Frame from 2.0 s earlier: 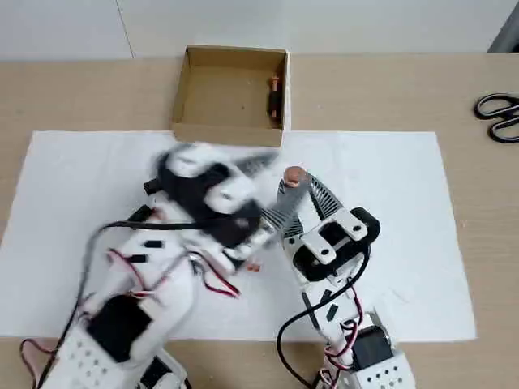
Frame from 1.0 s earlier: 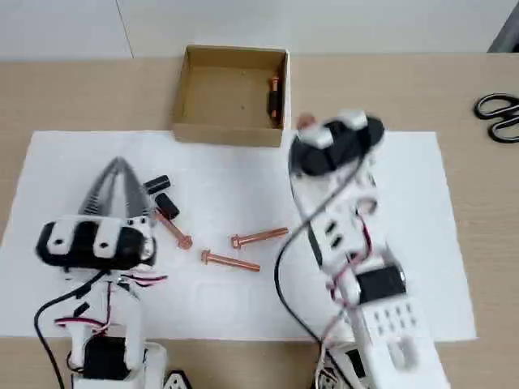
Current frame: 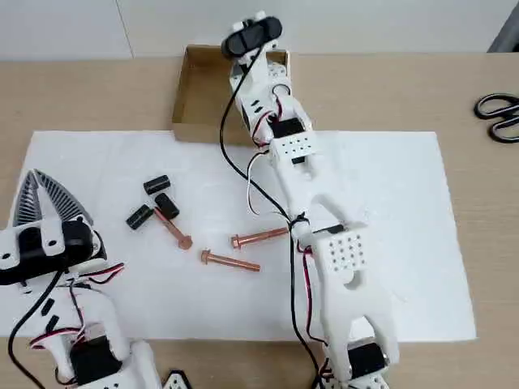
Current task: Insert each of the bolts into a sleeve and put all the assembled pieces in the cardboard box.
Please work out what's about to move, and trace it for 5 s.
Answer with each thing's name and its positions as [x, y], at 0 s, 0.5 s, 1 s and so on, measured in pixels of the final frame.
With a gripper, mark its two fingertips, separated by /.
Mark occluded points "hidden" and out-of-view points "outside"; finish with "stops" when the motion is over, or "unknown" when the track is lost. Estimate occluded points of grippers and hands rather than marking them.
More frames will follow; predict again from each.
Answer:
right gripper: [243, 90]/[259, 84] [240, 95]/[260, 85] [231, 97]/[252, 88] [199, 129]/[219, 124] [164, 169]/[185, 168] [151, 183]/[176, 183] [150, 187]/[175, 187] [150, 190]/[175, 189] [151, 192]/[175, 192] [157, 188]/[179, 188] [162, 183]/[182, 183]

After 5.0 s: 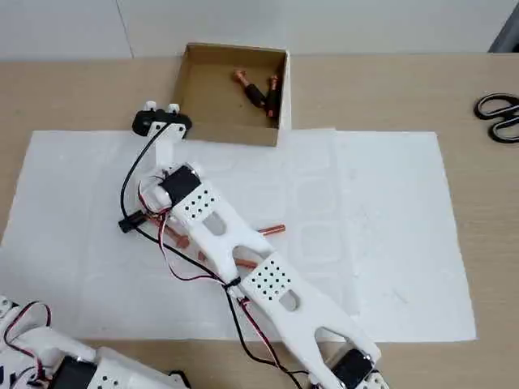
right gripper: [162, 183]/[182, 183] [172, 175]/[191, 175] [181, 171]/[201, 172] [180, 173]/[200, 175] [173, 176]/[195, 177] [179, 174]/[196, 177] [191, 170]/[208, 173] [221, 153]/[239, 155] [253, 140]/[271, 139] [266, 157]/[284, 156] [280, 174]/[298, 172]

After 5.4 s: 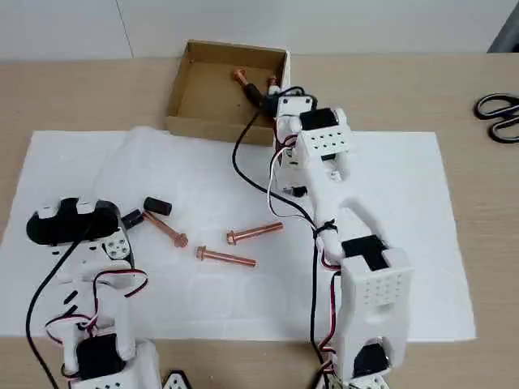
black sleeve: [299, 189] [298, 192] [298, 192] [295, 191] [294, 191] [297, 191] [302, 193] [316, 204] [326, 211] [312, 193] [316, 181]
left gripper: [91, 207]/[98, 207] [91, 207]/[98, 207] [91, 207]/[98, 207] [91, 207]/[98, 207] [91, 207]/[98, 207] [91, 207]/[98, 207] [91, 207]/[98, 207] [91, 207]/[98, 207] [89, 204]/[97, 204] [93, 199]/[99, 198] [135, 214]/[142, 215]
right gripper: [290, 188]/[308, 186] [289, 192]/[307, 190] [288, 192]/[308, 189] [284, 187]/[311, 184] [283, 190]/[306, 186] [287, 192]/[307, 188] [293, 193]/[311, 190] [307, 203]/[326, 201] [317, 208]/[336, 207] [303, 191]/[322, 188] [306, 184]/[326, 180]

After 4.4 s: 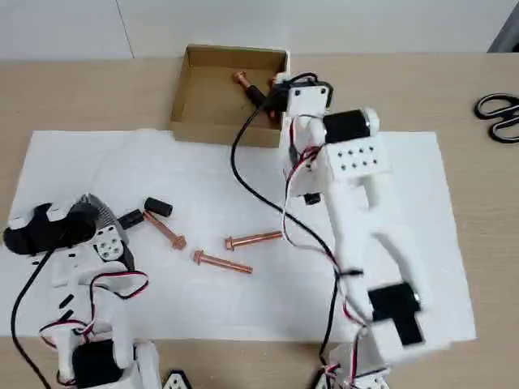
black sleeve: [311, 197] [316, 178] [316, 190] [318, 198] [325, 197] [332, 196] [332, 196] [332, 199] stops
black sleeve: [130, 220] [130, 220] hidden hidden hidden hidden hidden [130, 220] [130, 220] [122, 230] [115, 240]
left gripper: [84, 195]/[90, 194] [129, 215]/[137, 214] [157, 208]/[161, 218] [177, 203]/[177, 223] [163, 203]/[163, 226] [148, 203]/[149, 229] [157, 214]/[159, 259] [164, 216]/[166, 261] [165, 216]/[168, 254] [166, 222]/[168, 245] [176, 219]/[176, 230]
right gripper: [302, 193]/[321, 190] [307, 182]/[326, 177] [306, 193]/[326, 188] [307, 201]/[327, 197] [315, 200]/[335, 195] [322, 198]/[342, 194] [322, 198]/[342, 194] [321, 201]/[342, 197] stops

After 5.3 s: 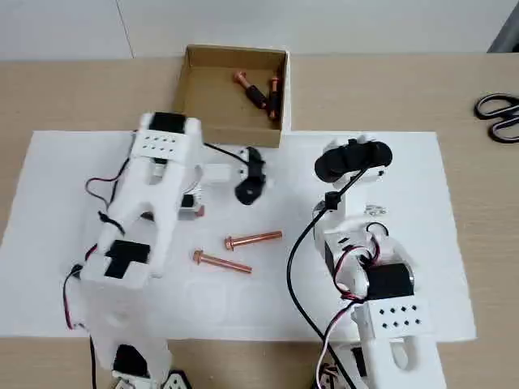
copper bolt: [176, 211] hidden hidden hidden [60, 141] [100, 165] [172, 173] [232, 180] [240, 177] [247, 179] [251, 193]
black sleeve: [332, 201] [300, 206] hidden hidden hidden hidden hidden [259, 202] [260, 202] [261, 202] hidden
left gripper: [188, 206]/[187, 216] [182, 146]/[188, 154] [127, 139]/[139, 141] [72, 132]/[91, 128] [46, 140]/[68, 133] [84, 159]/[107, 153] [158, 161]/[182, 160] [218, 162]/[243, 164] [227, 160]/[251, 163] [234, 162]/[258, 165] [238, 176]/[262, 181]
right gripper: [321, 203]/[341, 199] [290, 209]/[310, 202] [279, 207]/[298, 198] [268, 204]/[286, 195] [258, 204]/[276, 194] [252, 204]/[270, 194] [249, 203]/[268, 191] stops

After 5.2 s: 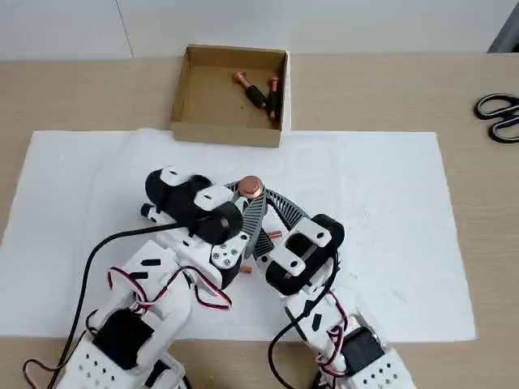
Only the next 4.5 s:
copper bolt: [252, 199] [263, 204] [279, 210] hidden hidden hidden hidden hidden [243, 99] [243, 99]
black sleeve: hidden [263, 205] [279, 212] hidden hidden hidden hidden hidden hidden [244, 100]
left gripper: [240, 182]/[263, 187] [245, 183]/[285, 203] [148, 135]/[156, 137] [112, 148]/[119, 149] [77, 160]/[83, 160] [41, 173]/[47, 172] outside outside outside outside
right gripper: [248, 202]/[267, 190] [252, 200]/[273, 187] [267, 206]/[286, 194] [256, 170]/[275, 160] [246, 135]/[263, 126] [235, 99]/[251, 92] [229, 105]/[247, 98] [224, 111]/[242, 103] [212, 120]/[232, 112] [178, 140]/[200, 134]

